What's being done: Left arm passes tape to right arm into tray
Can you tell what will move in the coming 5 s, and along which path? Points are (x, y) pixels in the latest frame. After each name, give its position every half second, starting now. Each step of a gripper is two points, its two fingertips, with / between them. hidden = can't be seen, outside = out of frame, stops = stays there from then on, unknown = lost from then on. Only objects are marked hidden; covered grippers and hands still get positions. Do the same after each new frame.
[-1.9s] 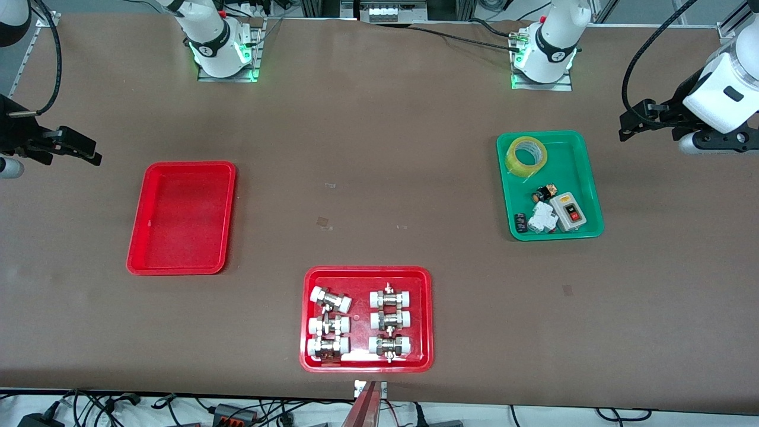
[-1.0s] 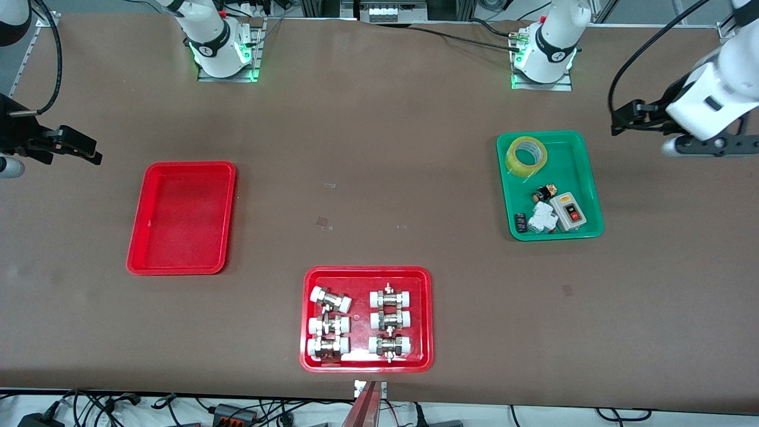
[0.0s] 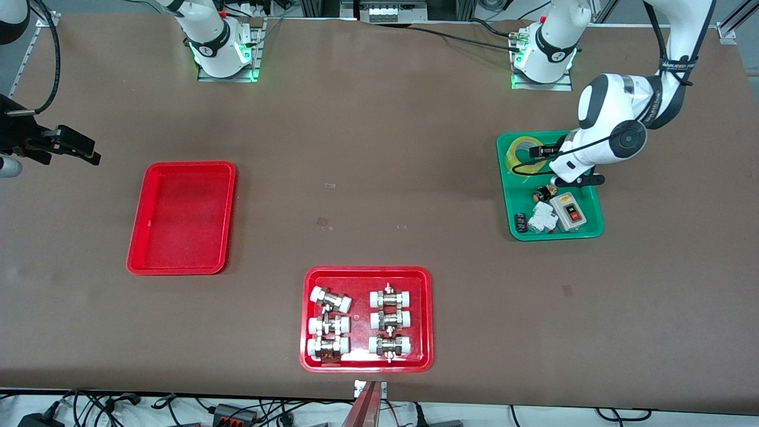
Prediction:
yellow tape roll: (527, 157) (527, 157) (527, 157) (525, 158) (511, 160) (399, 123) (352, 125) (347, 133) (348, 137) stops
robot's left gripper: (534, 154)/(564, 152) (530, 154)/(555, 152) (536, 154)/(543, 153) (539, 156)/(546, 155) (526, 159)/(534, 159) (417, 126)/(425, 128) (369, 125)/(377, 127) (364, 135)/(372, 137) (366, 138)/(374, 139) stops
robot's right gripper: (51, 160)/(96, 161) (50, 160)/(95, 161) (51, 158)/(96, 159) (52, 158)/(97, 159) (57, 155)/(101, 155) (119, 177)/(154, 172) (221, 177)/(245, 163) (299, 157)/(325, 136) (314, 157)/(340, 137) (320, 149)/(347, 129) (331, 144)/(347, 131)

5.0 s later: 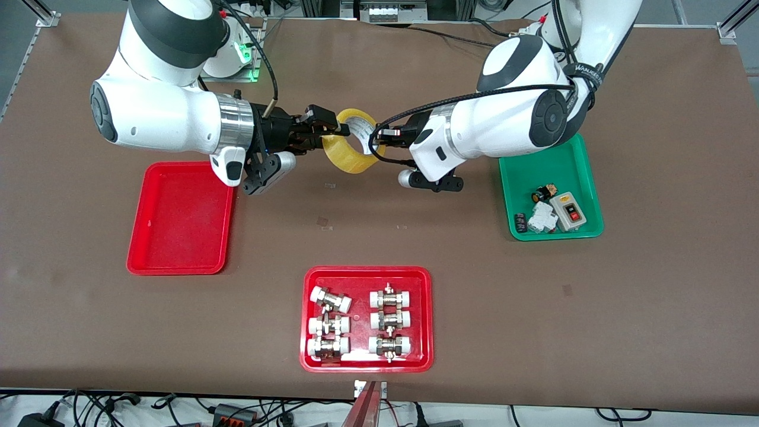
yellow tape roll: (352, 141) (352, 142) (343, 155) (269, 191) (195, 228) (187, 216) stops
robot's left gripper: (370, 140)/(378, 141) (370, 140)/(378, 141) (417, 136)/(448, 140) (533, 164)/(570, 171) (590, 162)/(633, 176) (610, 126)/(660, 138) (617, 131)/(667, 137) (628, 135)/(678, 140) (628, 138)/(678, 141) (624, 145)/(673, 146) (624, 145)/(674, 145)
robot's right gripper: (331, 144)/(347, 131) (333, 143)/(348, 131) (326, 156)/(341, 146) (221, 223)/(229, 225) (173, 227)/(176, 230) (173, 211)/(176, 213) (174, 208)/(178, 211) (169, 212)/(185, 211) (112, 216)/(141, 213) (66, 195)/(107, 195) (39, 188)/(85, 191)

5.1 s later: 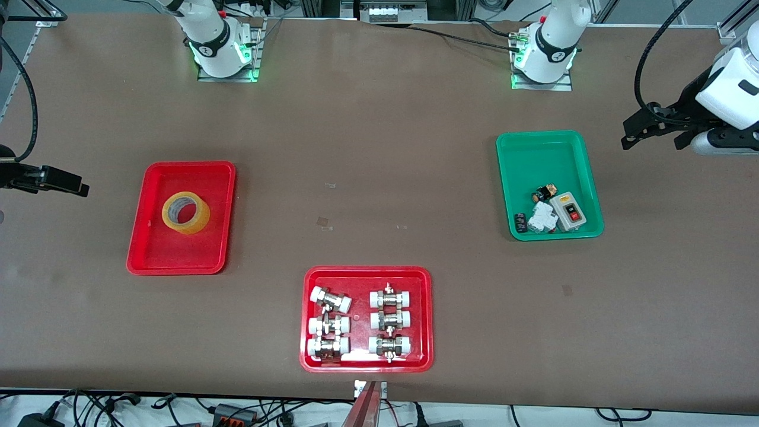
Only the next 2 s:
robot's right gripper: (39, 189)/(85, 192) (21, 204)/(69, 209) (26, 190)/(74, 195) (36, 167)/(83, 170) (43, 149)/(90, 152)

